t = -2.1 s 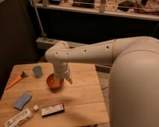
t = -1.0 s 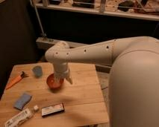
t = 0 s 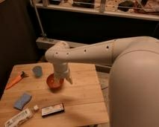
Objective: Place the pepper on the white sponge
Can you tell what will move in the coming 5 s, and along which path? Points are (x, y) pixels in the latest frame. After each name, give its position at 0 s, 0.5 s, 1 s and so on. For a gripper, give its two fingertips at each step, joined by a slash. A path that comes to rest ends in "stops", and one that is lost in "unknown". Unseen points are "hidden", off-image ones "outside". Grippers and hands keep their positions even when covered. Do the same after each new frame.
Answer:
robot's right gripper: (56, 83)/(71, 81) (56, 83)/(71, 80) (49, 82)/(61, 75) (31, 82)/(40, 71) (20, 84)/(26, 72) (20, 85)/(26, 73) (15, 82)/(16, 69) (16, 80)/(13, 68) (18, 79)/(12, 68) (16, 80)/(10, 71) (16, 81)/(10, 72)

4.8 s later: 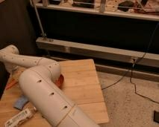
orange pepper with dark stem: (17, 80) (17, 80) (17, 80) (17, 80) (17, 80) (18, 82) (17, 91) (16, 101) (18, 104) (21, 104) (21, 101)
robot's right gripper: (15, 81)/(10, 72) (16, 82)/(10, 73) (16, 83)/(11, 75) (17, 83)/(14, 77) (16, 80)/(16, 80) (17, 80)/(17, 80) (16, 91)/(16, 90) (15, 101)/(15, 100) (18, 102)/(18, 101) (21, 101)/(20, 100) (22, 101)/(21, 97)

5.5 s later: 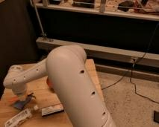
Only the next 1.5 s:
robot's right gripper: (20, 102)/(20, 88) (20, 105)/(20, 88) (20, 105)/(20, 88) (24, 97)/(25, 80)

